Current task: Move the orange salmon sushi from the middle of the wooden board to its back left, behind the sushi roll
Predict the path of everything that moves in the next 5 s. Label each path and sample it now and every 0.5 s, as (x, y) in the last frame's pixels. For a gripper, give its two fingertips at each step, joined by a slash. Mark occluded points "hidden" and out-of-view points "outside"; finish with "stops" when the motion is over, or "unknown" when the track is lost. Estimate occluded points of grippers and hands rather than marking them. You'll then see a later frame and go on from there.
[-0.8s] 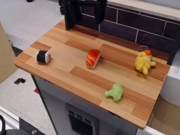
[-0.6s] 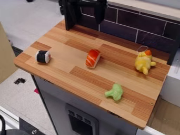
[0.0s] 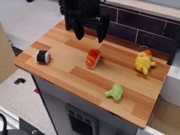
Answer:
orange salmon sushi: (93, 59) (93, 59) (93, 59) (90, 58) (87, 59) (86, 47) (74, 29) (66, 27) (63, 30) (66, 36) (68, 39)
black robot gripper: (79, 40)/(100, 43) (80, 50)/(100, 53) (81, 59)/(100, 60) (81, 60)/(97, 63) (80, 63)/(94, 65) (79, 52)/(94, 55) (67, 33)/(82, 36) (60, 31)/(74, 34) (57, 34)/(70, 36) (60, 39)/(73, 41) (60, 40)/(75, 42)

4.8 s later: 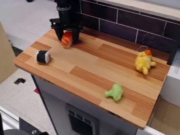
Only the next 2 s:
black robot gripper: (60, 41)/(75, 43) (60, 39)/(76, 41) (63, 38)/(81, 40) (70, 39)/(90, 42) (78, 40)/(99, 44)

